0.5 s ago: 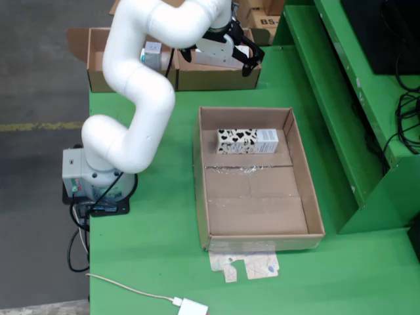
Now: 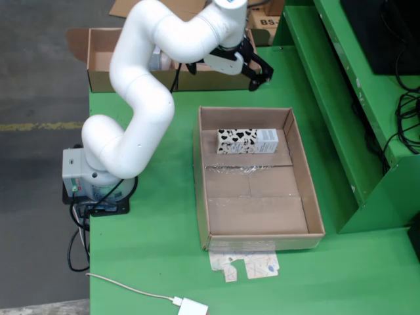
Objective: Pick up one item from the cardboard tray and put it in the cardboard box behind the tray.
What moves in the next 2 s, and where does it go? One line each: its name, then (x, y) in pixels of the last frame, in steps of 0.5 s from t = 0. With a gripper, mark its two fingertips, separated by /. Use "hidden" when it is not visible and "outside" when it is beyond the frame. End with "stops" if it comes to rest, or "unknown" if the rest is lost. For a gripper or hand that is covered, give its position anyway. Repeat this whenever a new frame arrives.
black two-finger gripper: (194, 73)/(252, 90) (194, 108)/(251, 129) (186, 129)/(246, 151) (185, 149)/(240, 169) (181, 170)/(227, 190)

